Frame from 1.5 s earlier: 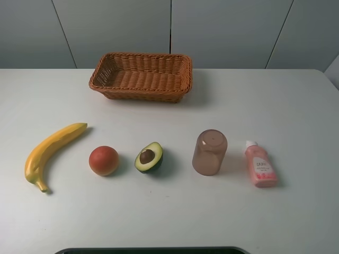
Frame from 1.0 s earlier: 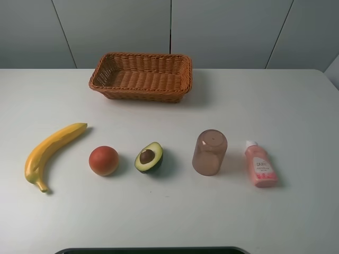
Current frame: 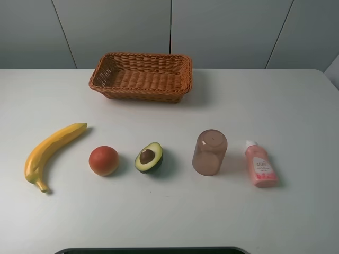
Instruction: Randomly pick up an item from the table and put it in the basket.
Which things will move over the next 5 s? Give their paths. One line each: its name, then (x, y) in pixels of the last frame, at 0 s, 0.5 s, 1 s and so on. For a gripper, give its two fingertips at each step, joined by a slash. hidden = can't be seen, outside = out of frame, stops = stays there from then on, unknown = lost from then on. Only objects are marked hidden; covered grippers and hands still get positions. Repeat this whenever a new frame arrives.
black robot gripper: outside outside outside (300, 20)/(304, 31) (194, 82)/(200, 90) (157, 132)/(164, 139) (133, 149)/(142, 163) (130, 158)/(140, 173) (125, 162)/(137, 177) (124, 164)/(136, 177) (126, 168)/(138, 175)

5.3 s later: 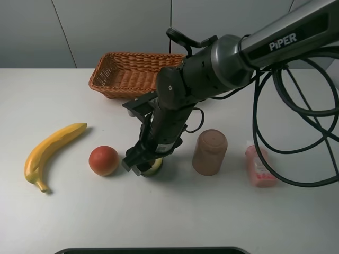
halved avocado: (149, 162) (148, 58) (137, 8) (145, 36) (153, 64) (154, 73) stops
black robot gripper: (127, 169)/(139, 175) (126, 62)/(142, 67) (122, 38)/(136, 39) (128, 56)/(139, 58) (134, 73)/(143, 77) outside outside outside outside outside outside

